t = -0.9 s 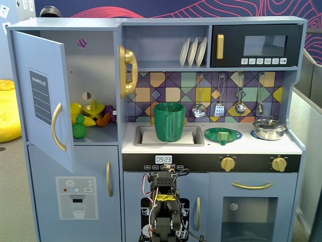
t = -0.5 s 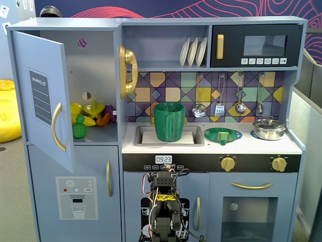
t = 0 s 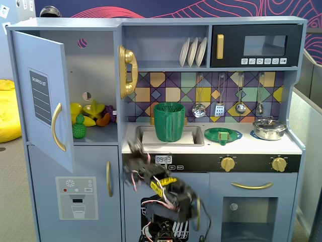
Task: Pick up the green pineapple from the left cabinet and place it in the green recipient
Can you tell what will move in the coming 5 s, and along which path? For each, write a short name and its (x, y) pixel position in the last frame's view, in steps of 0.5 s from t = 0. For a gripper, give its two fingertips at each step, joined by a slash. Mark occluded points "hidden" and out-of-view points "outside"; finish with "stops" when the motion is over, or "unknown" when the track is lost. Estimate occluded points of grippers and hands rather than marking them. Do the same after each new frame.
green toy pineapple: (79, 128) (79, 128) (79, 128) (79, 128) (79, 127) (79, 127) (81, 124) (100, 117) (135, 108) hidden hidden
gripper: (127, 175)/(126, 173) (100, 128)/(100, 115) (97, 125)/(97, 111) (89, 126)/(88, 112) (85, 123)/(83, 109) (82, 121)/(81, 109) (82, 122)/(81, 118) (95, 110)/(93, 107) (146, 101)/(145, 97) (162, 87)/(161, 83) (174, 90)/(172, 79)

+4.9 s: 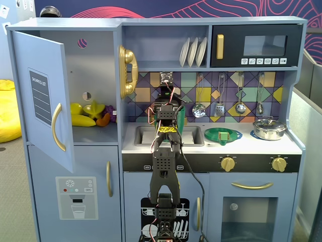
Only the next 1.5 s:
gripper: (172, 88)/(171, 82) (174, 94)/(173, 81) (171, 159)/(171, 156) (166, 212)/(166, 210)

